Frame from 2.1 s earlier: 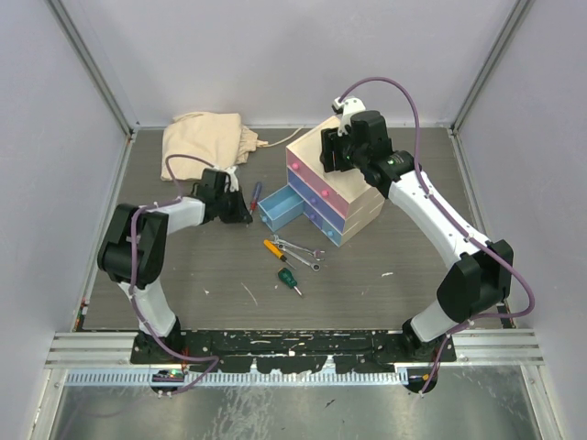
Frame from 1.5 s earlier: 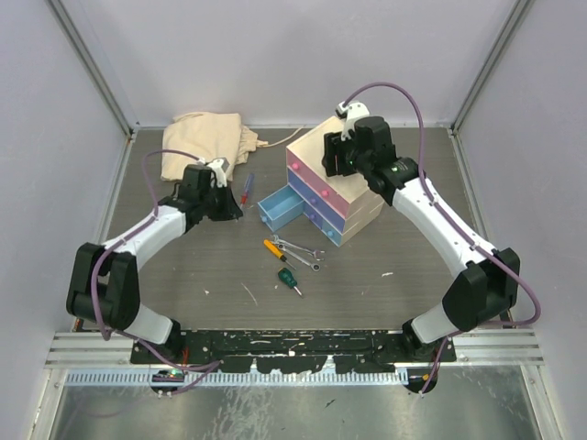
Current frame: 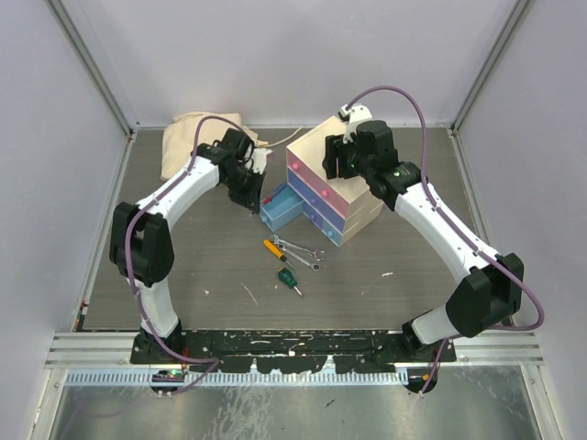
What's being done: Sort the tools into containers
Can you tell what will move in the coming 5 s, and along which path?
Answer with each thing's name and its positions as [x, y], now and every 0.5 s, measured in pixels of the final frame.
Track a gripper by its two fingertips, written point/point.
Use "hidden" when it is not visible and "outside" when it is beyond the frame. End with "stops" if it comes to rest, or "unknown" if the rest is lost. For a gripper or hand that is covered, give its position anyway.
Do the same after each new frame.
blue and red screwdriver: [271, 196] [275, 199] [278, 201] [281, 203] [285, 205] stops
robot's left gripper: [258, 211]/[259, 212] [262, 214]/[263, 214] [265, 209]/[266, 209] [268, 205]/[270, 206] [271, 203]/[275, 204] [260, 198]/[268, 199] [249, 218]/[258, 219] [245, 230]/[256, 230] [249, 247]/[266, 243] [268, 263]/[290, 257] [275, 273]/[293, 268]
robot's right gripper: [324, 164]/[344, 159] [324, 164]/[345, 159] [324, 164]/[345, 159] [324, 164]/[345, 159] [324, 164]/[345, 159] [326, 166]/[347, 160] [328, 168]/[349, 162] [332, 172]/[353, 166] [345, 177]/[368, 172] [347, 183]/[371, 179] [347, 185]/[371, 180]

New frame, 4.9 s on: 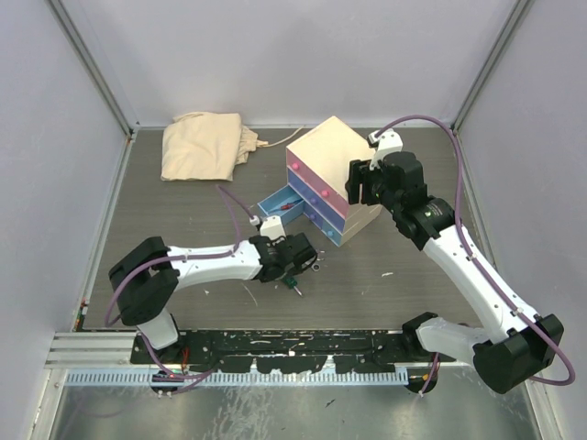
green screwdriver: [289, 280] [289, 280] [281, 278] [275, 256] [275, 210] [280, 198] [283, 194] [284, 197] [286, 200] [292, 203] [292, 203]
robot's left gripper: [275, 272]/[293, 266] [277, 279]/[292, 275] [278, 280]/[289, 278] [261, 250]/[272, 251] [279, 203]/[287, 207] [279, 190]/[286, 194] [281, 186]/[289, 191] [280, 187]/[287, 192] [277, 190]/[287, 196] [267, 177]/[280, 182] [219, 193]/[235, 192]
robot's right gripper: [347, 185]/[371, 180] [346, 185]/[370, 180] [346, 185]/[369, 180] [346, 185]/[369, 180] [345, 185]/[368, 181] [346, 185]/[370, 181] [346, 186]/[370, 182] [346, 189]/[369, 185] [346, 190]/[369, 186] [351, 188]/[376, 184] [315, 197]/[338, 182]

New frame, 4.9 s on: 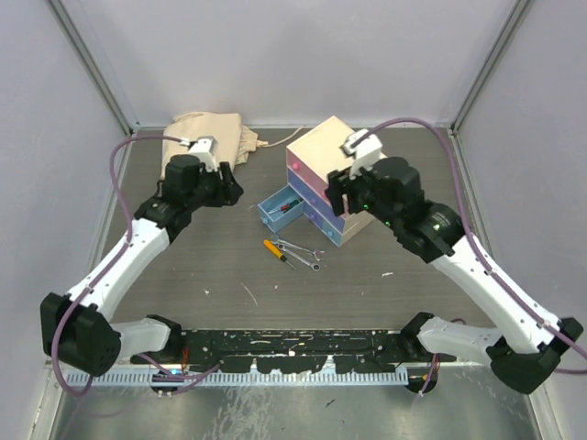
orange screwdriver: [278, 253] [278, 253] [278, 253] [278, 253] [279, 254] [276, 248] [262, 228] [248, 209] [248, 200] [261, 200] [274, 201]
robot's left gripper: [225, 190]/[241, 189] [195, 217]/[212, 212] [198, 224]/[217, 222] [198, 224]/[217, 222] [198, 224]/[217, 222] [198, 223]/[217, 217] [201, 219]/[218, 208] [230, 218]/[245, 211] [247, 212]/[250, 211] [250, 207]/[253, 206] [268, 201]/[271, 202]
robot's right gripper: [326, 191]/[350, 178] [276, 245]/[294, 230] [282, 263]/[296, 255] [284, 266]/[293, 260] [288, 265]/[292, 263] [289, 267]/[289, 267] [258, 238]/[258, 237] [244, 224]/[244, 224] [244, 223]/[245, 222] [258, 228]/[269, 225] [313, 236]/[329, 233]

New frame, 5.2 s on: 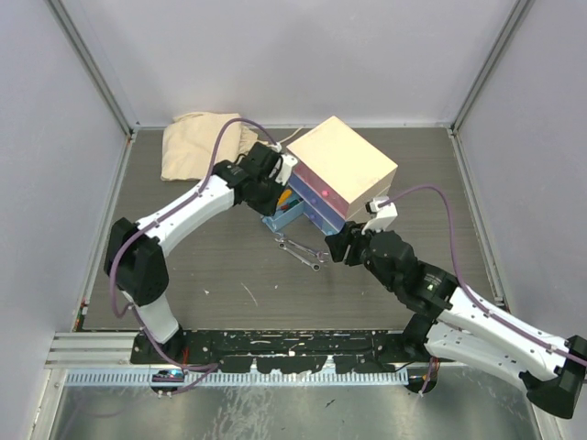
robot's left gripper: [270, 210]/[272, 212] [268, 209]/[270, 210] [270, 206]/[272, 206] [274, 206]/[276, 206] [279, 203]/[282, 203] [278, 199]/[286, 199] [260, 186]/[272, 186] [234, 210]/[252, 207] [240, 217]/[253, 214] [249, 219]/[259, 216] [254, 223]/[262, 220]
robot's right gripper: [327, 237]/[344, 234] [333, 242]/[350, 241] [332, 245]/[349, 243] [332, 247]/[349, 246] [332, 247]/[349, 246] [334, 248]/[351, 247] [339, 232]/[359, 231] [337, 174]/[361, 172] [356, 137]/[377, 137] [355, 138]/[373, 139] [358, 133]/[377, 134]

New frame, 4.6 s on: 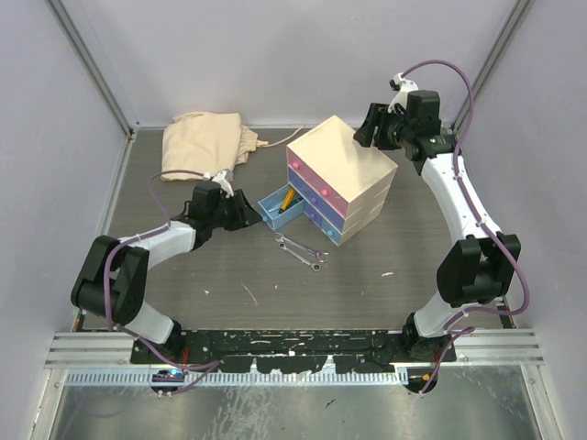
light blue drawer: [282, 207] [282, 207] [285, 205] [294, 199] [305, 193] [309, 190] stops
robot's left gripper: [252, 220]/[260, 217] [255, 223]/[263, 221] [262, 217]/[268, 215] [273, 208]/[279, 206] [287, 199]/[296, 195] [283, 206]/[297, 201] [292, 212]/[301, 209] [308, 214]/[315, 211] [312, 219]/[317, 216] [315, 218]/[317, 216] [308, 222]/[310, 221]
robot's right gripper: [355, 136]/[374, 137] [354, 135]/[372, 136] [346, 141]/[362, 142] [346, 141]/[362, 142] [345, 141]/[361, 142] [349, 141]/[364, 143] [353, 143]/[370, 145] stops

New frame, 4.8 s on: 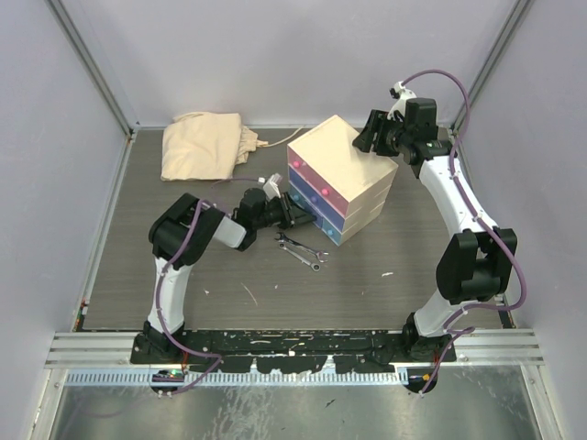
small purple drawer: [324, 208] [313, 216] [302, 224] [296, 227] stops
silver open-end wrench: [302, 247] [300, 250] [299, 254] [295, 257] stops
robot's left gripper: [312, 218]/[314, 217] [299, 227]/[301, 226] [287, 239]/[289, 239] [279, 241]/[281, 241] [276, 243]/[279, 243] [277, 244]/[279, 243] [277, 244]/[279, 243] [274, 246]/[277, 245] [267, 254]/[271, 253] [244, 228]/[254, 228] [223, 240]/[236, 238]
robot's right gripper: [353, 143]/[370, 145] [353, 143]/[370, 145] [353, 143]/[370, 145] [353, 146]/[370, 148] [361, 141]/[385, 142] [305, 167]/[329, 152] [307, 178]/[328, 162] [311, 179]/[331, 164] [310, 178]/[331, 164] [307, 179]/[329, 161] [288, 254]/[301, 237]

